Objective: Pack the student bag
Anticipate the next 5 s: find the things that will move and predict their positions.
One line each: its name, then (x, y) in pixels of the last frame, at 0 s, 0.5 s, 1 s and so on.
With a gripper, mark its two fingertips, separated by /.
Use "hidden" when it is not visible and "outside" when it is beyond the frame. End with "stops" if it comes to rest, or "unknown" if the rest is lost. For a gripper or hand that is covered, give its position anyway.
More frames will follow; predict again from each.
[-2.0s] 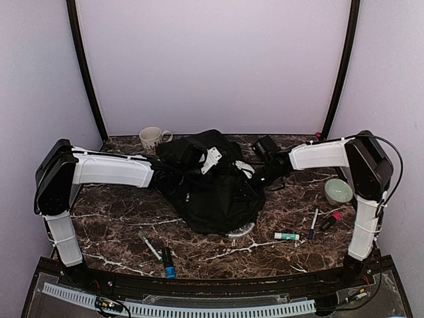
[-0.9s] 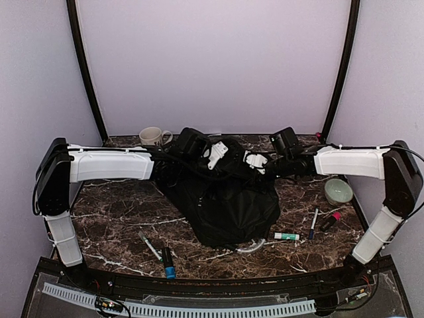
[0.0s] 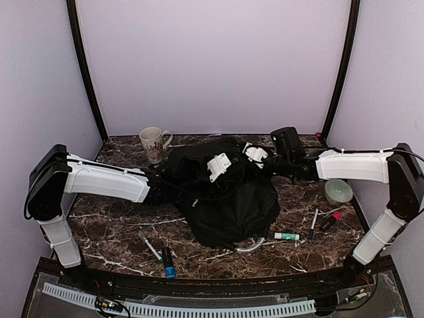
green and white glue stick: (286, 236) (286, 236) (286, 236) (286, 236) (286, 236) (286, 236) (286, 236) (286, 235) (286, 235) (271, 209) (244, 187)
left gripper: (231, 184)/(224, 192) (233, 195)/(227, 201) (231, 188)/(228, 191) (233, 171)/(230, 173) (234, 164)/(232, 166) (235, 164)/(232, 166) (235, 164)/(232, 166) (235, 164)/(232, 166) (235, 164)/(232, 166) (235, 163)/(232, 166) (235, 160)/(233, 162)
right gripper: (250, 174)/(254, 177) (251, 173)/(255, 175) (251, 167)/(255, 171) (271, 182)/(286, 189) (289, 218)/(305, 222) (294, 238)/(300, 231) (294, 240)/(297, 232) (293, 239)/(295, 233) (292, 239)/(294, 232) (277, 215)/(280, 208) (250, 195)/(254, 189)

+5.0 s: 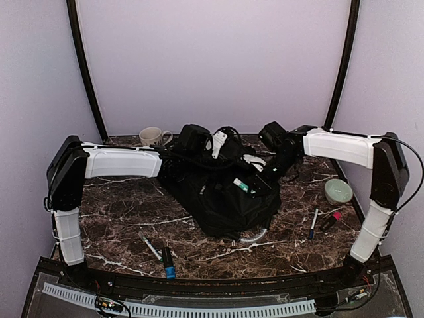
green and white glue stick: (244, 187) (237, 172) (223, 174) (216, 179) (214, 183) (216, 186) stops
white pen with blue cap: (313, 224) (313, 224) (313, 224) (313, 224) (313, 224) (313, 224) (313, 224) (313, 224) (313, 224) (312, 224) (303, 222)
left gripper: (235, 160)/(233, 162) (236, 156)/(234, 159) (233, 154)/(231, 157) (231, 158)/(229, 160) (230, 162)/(228, 164) (229, 167)/(227, 170) stops
right gripper: (250, 195)/(254, 189) (239, 179)/(245, 174) (226, 168)/(233, 172) (233, 175)/(245, 179) (256, 185)/(272, 189) (291, 203)/(307, 206) (308, 219)/(322, 221) (309, 224)/(322, 228) (309, 225)/(322, 229) (309, 226)/(316, 228) (302, 224)/(308, 225)

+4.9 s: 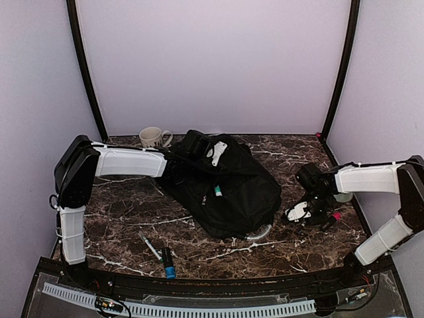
black backpack: (223, 187) (223, 187) (221, 187) (221, 187) (221, 187) (221, 187) (220, 187) (218, 185) stops
green and white glue stick: (217, 187) (217, 187) (216, 188) (216, 188) (216, 188) (216, 188) (215, 188) (212, 185) (209, 182) (207, 182) (211, 184)
white pen with blue cap: (305, 222) (287, 224) (274, 239) (277, 244) (282, 245) (270, 232) (256, 213) (243, 203) (230, 194) (223, 190) (234, 188)
right gripper: (304, 224)/(310, 225) (287, 227)/(293, 229) (278, 242)/(284, 240) (284, 246)/(287, 240) (287, 247)/(289, 241) (276, 236)/(279, 230) (260, 219)/(264, 214) (246, 207)/(249, 203) (231, 196)/(235, 192) (224, 191)/(231, 190) (234, 183)/(243, 189)

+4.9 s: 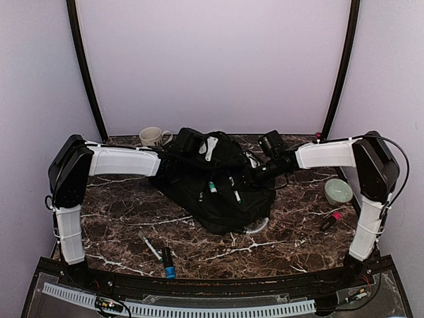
black backpack: (217, 184) (218, 184) (220, 187) stops
white pen with blue cap: (234, 187) (233, 191) (232, 197) (232, 198) (233, 199) hidden hidden hidden (217, 189) stops
right gripper: (235, 184)/(244, 189) (231, 181)/(241, 186) (238, 188)/(252, 193) (237, 200)/(247, 201) (235, 213)/(241, 209) (231, 209)/(236, 206) (228, 206)/(232, 203) (227, 205)/(231, 202) (242, 194)/(255, 195) (250, 237)/(264, 239) (241, 247)/(252, 244)

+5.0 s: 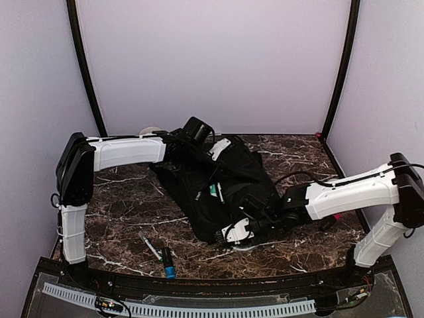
black backpack: (219, 189) (215, 172) (222, 186) (226, 188) stops
green and white glue stick: (213, 188) (212, 157) hidden hidden hidden hidden hidden hidden hidden hidden hidden
white pen with blue cap: (219, 189) (218, 156) hidden hidden hidden hidden hidden hidden hidden hidden hidden
black highlighter with pink cap: (330, 221) (330, 221) (330, 221) (330, 221) (330, 221) (330, 221) (332, 223) (310, 228) (300, 231) (299, 231) (295, 219)
left gripper: (224, 165)/(221, 168) (230, 136)/(229, 139) (226, 159)/(223, 162) (223, 168)/(220, 170) (221, 169)/(219, 172) (221, 168)/(219, 171) (221, 168)/(219, 171) (221, 168)/(219, 171) (221, 168)/(219, 171) (221, 168)/(219, 171) (225, 165)/(222, 168)
right gripper: (240, 247)/(251, 244) (241, 206)/(256, 206) (253, 229)/(271, 229) (295, 227)/(314, 229) (319, 225)/(334, 224) (322, 226)/(334, 224) (323, 227)/(331, 224) (300, 232)/(307, 228) (296, 235)/(303, 229) (301, 236)/(305, 229) (298, 225)/(303, 218)

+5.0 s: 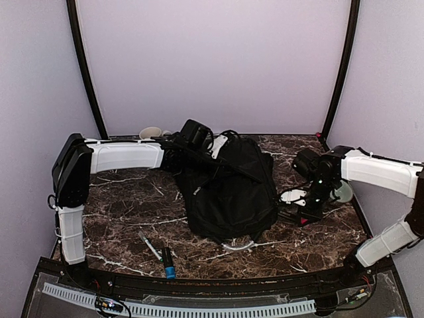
black backpack: (229, 189) (235, 188) (237, 188) (237, 188) (236, 188) (235, 188) stops
black highlighter with pink cap: (295, 217) (280, 198) (263, 190) (250, 186) (242, 193) hidden hidden hidden (231, 182) hidden hidden
left gripper: (225, 165)/(223, 168) (242, 162)/(240, 164) (244, 160)/(242, 162) (243, 160)/(241, 162) (241, 160)/(239, 163) (239, 159)/(236, 162) (236, 158)/(234, 161) (236, 158)/(233, 160) stops
right gripper: (298, 224)/(303, 217) (285, 205)/(290, 199) (267, 197)/(273, 192) (257, 193)/(265, 190) (260, 199)/(275, 203) (251, 198)/(261, 199) (242, 197)/(248, 195) (244, 196)/(250, 195) (249, 197)/(257, 196) (237, 200)/(243, 199) (229, 199)/(235, 197)

